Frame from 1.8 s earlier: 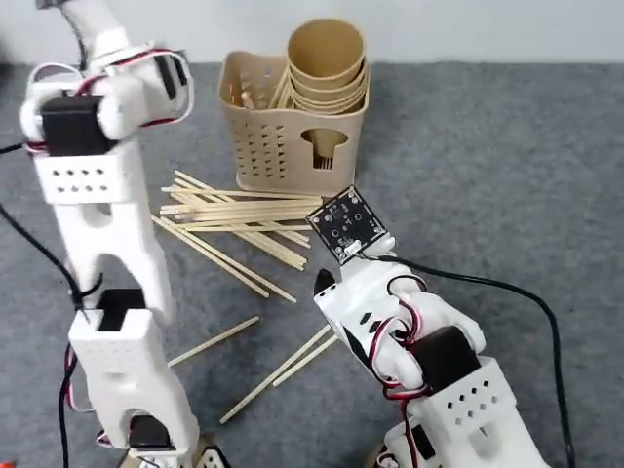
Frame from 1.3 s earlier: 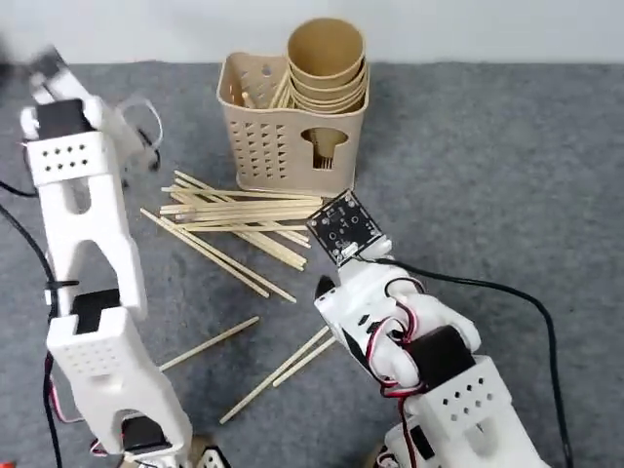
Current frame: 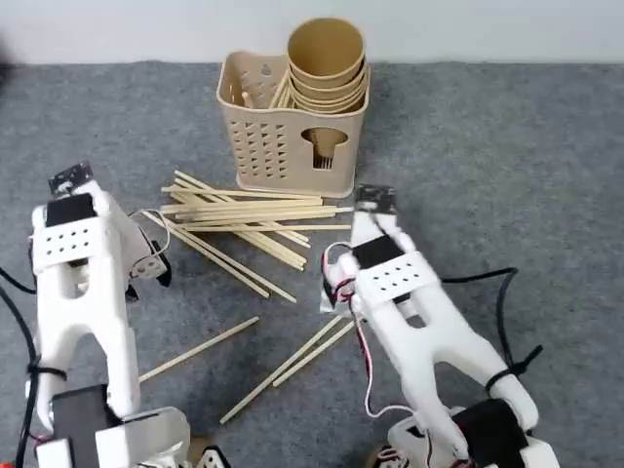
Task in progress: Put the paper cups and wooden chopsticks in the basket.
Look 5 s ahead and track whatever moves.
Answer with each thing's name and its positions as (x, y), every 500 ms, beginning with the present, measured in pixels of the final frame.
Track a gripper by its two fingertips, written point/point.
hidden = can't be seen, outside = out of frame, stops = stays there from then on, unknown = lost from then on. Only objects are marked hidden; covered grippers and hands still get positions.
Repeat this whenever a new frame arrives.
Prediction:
wooden chopstick: (337, 335) (336, 332) (335, 329) (334, 327) (338, 331) (338, 329) (271, 243) (221, 162) (232, 104) (243, 46) hidden
left gripper: (133, 299)/(166, 284) (137, 305)/(171, 290) (141, 310)/(175, 296) (144, 315)/(179, 300) (144, 315)/(179, 300) (145, 316)/(180, 301) (145, 319)/(181, 304) stops
right gripper: (333, 314)/(359, 310) (335, 314)/(360, 311) (336, 314)/(362, 313) (339, 314)/(364, 314) (342, 317)/(363, 318) (338, 315)/(348, 315) (268, 234)/(279, 231) (214, 157)/(225, 151) (225, 93)/(236, 87) (236, 28)/(246, 23) (245, 58)/(260, 54)

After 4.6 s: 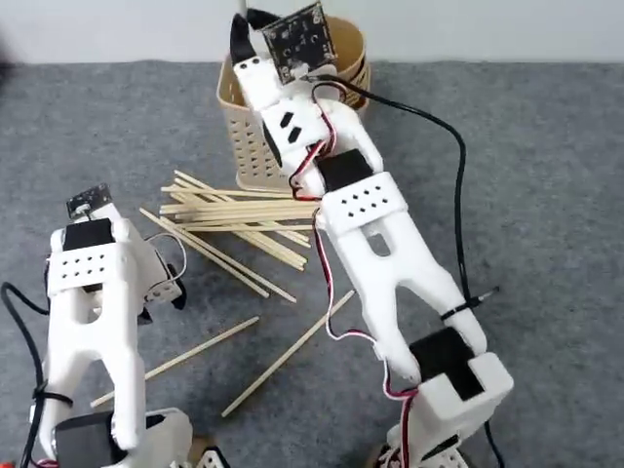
wooden chopstick: (246, 34) hidden hidden hidden (257, 121) stops
left gripper: (146, 322)/(181, 307) (146, 322)/(181, 307) (146, 322)/(181, 307) (146, 322)/(181, 307) (146, 322)/(181, 307) (146, 322)/(181, 307) (146, 322)/(181, 307) (146, 322)/(181, 307) (146, 322)/(181, 307) (148, 330)/(183, 315) (150, 336)/(184, 323)
right gripper: (238, 16)/(249, 11) (247, 69)/(263, 64) (221, 28)/(255, 18) (230, 115)/(262, 107) (239, 202)/(269, 196) (247, 251)/(276, 247) (254, 275)/(282, 272) (258, 301)/(287, 299) (280, 334)/(306, 336) (270, 354)/(295, 356) (273, 356)/(297, 358)

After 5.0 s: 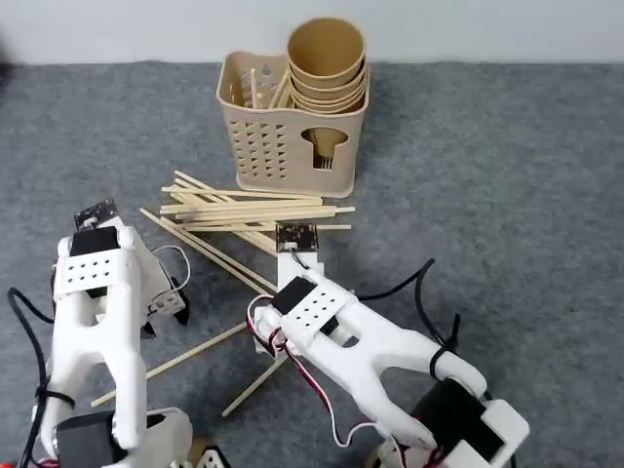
wooden chopstick: (289, 353) (289, 353) (291, 356) (281, 343) (220, 269) (218, 192) (216, 116) (217, 57) (231, 66) (245, 91) hidden
right gripper: (273, 356)/(297, 358) (276, 355)/(299, 357) (284, 353)/(299, 354) (277, 337)/(287, 337) (214, 265)/(224, 262) (203, 181)/(214, 176) (193, 97)/(203, 90) (189, 34)/(200, 25) (214, 54)/(224, 46) (217, 66)/(233, 51) (205, 18)/(228, 0)

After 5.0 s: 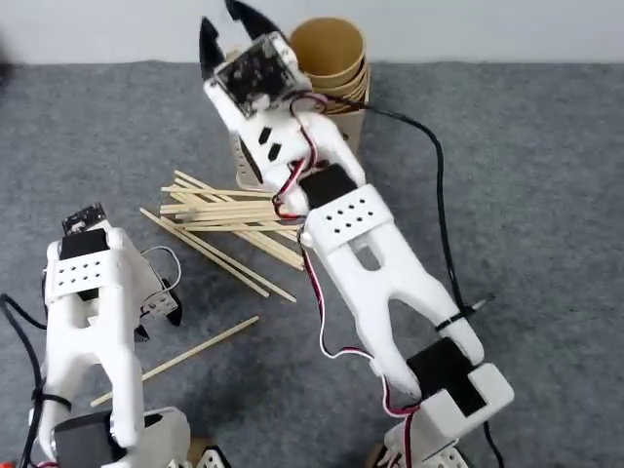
left gripper: (143, 339)/(177, 324) (118, 298)/(154, 284) (105, 285)/(132, 296) (122, 326)/(142, 351) (137, 349)/(154, 383) (140, 336)/(158, 376) (140, 323)/(157, 367) (155, 328)/(170, 371) (166, 340)/(185, 380) (171, 344)/(191, 383) (172, 343)/(190, 380)
right gripper: (205, 18)/(228, 0) (193, 60)/(224, 44) (234, 137)/(263, 122) (294, 135)/(324, 126) (336, 135)/(367, 129) (340, 144)/(371, 138) (336, 167)/(364, 163) (341, 185)/(367, 183) (342, 198)/(368, 196) (342, 204)/(369, 201) (342, 204)/(369, 201)

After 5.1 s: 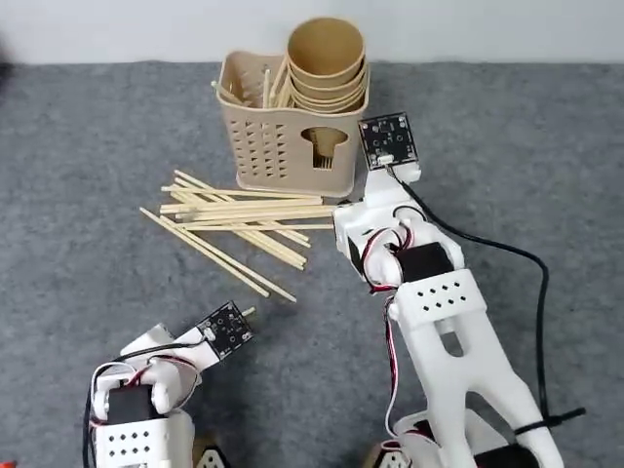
wooden chopstick: (173, 353) (173, 353) (173, 353) (173, 353) (173, 353) (173, 353) (173, 353) (173, 353) (173, 353) (174, 354) (180, 337)
left gripper: (173, 343)/(190, 379) (171, 308)/(195, 344) (170, 273)/(200, 308) (173, 267)/(203, 301) (181, 303)/(203, 335) (187, 308)/(206, 340) (194, 306)/(211, 337) (195, 313)/(211, 344) (191, 324)/(205, 353) (189, 336)/(198, 355) (188, 328)/(194, 338)
right gripper: (342, 204)/(369, 201) (341, 204)/(366, 201) (341, 205)/(364, 202) (348, 215)/(371, 213) (368, 241)/(390, 240) (380, 253)/(401, 255) (388, 262)/(409, 266) (392, 265)/(412, 271) stops

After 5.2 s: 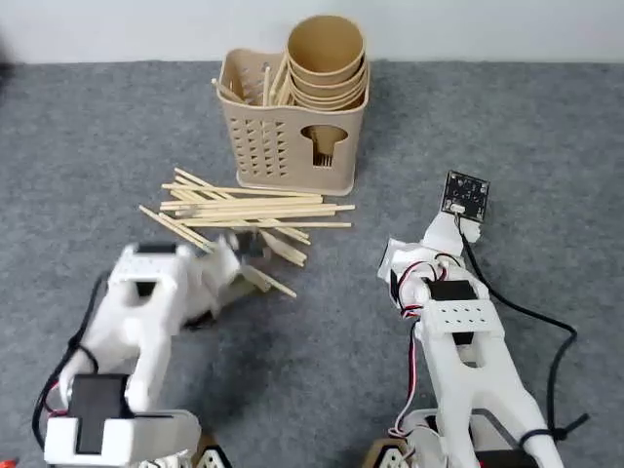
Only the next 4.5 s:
wooden chopstick: (183, 325) hidden hidden hidden (232, 29) (250, 57) (273, 92) stops
left gripper: (187, 318)/(193, 327) (203, 204)/(210, 210) (218, 91)/(226, 93) (230, 2)/(240, 1) (228, 10)/(239, 8) (204, 7)/(228, 5) (175, 0)/(215, 0) (94, 106)/(129, 92) (151, 204)/(178, 181) (183, 251)/(206, 223)
right gripper: (392, 265)/(412, 271) (392, 265)/(412, 271) (392, 265)/(412, 271) (392, 265)/(412, 271) (392, 265)/(412, 271) (382, 264)/(403, 269) (371, 263)/(391, 267) (321, 255)/(343, 254) stops

